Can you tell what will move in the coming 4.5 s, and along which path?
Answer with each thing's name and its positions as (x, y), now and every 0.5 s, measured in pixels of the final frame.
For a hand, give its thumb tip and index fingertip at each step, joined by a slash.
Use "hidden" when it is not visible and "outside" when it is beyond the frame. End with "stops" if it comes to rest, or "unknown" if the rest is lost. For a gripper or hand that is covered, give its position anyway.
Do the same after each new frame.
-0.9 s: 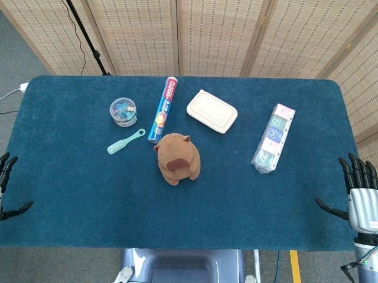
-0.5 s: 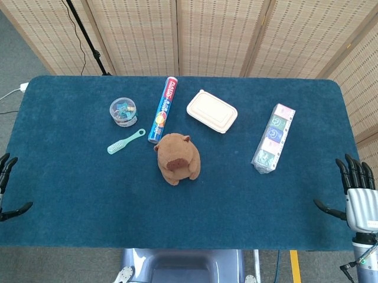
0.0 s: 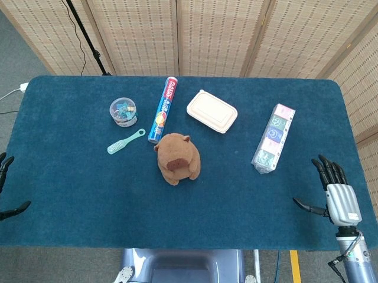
left robot hand: (30, 202)/(14, 157) (29, 199)/(12, 155) (28, 196)/(9, 151) (25, 192)/(4, 148) (22, 192)/(1, 148) (20, 193)/(0, 149) (17, 193)/(0, 149) stops
right robot hand: (293, 199)/(312, 159) (245, 179)/(258, 137) (197, 164)/(206, 124) (160, 158)/(168, 123) (148, 154)/(158, 119) (140, 155)/(151, 121) (142, 154)/(154, 120) (148, 153)/(160, 120) (146, 152)/(158, 117) (175, 141)/(190, 102)

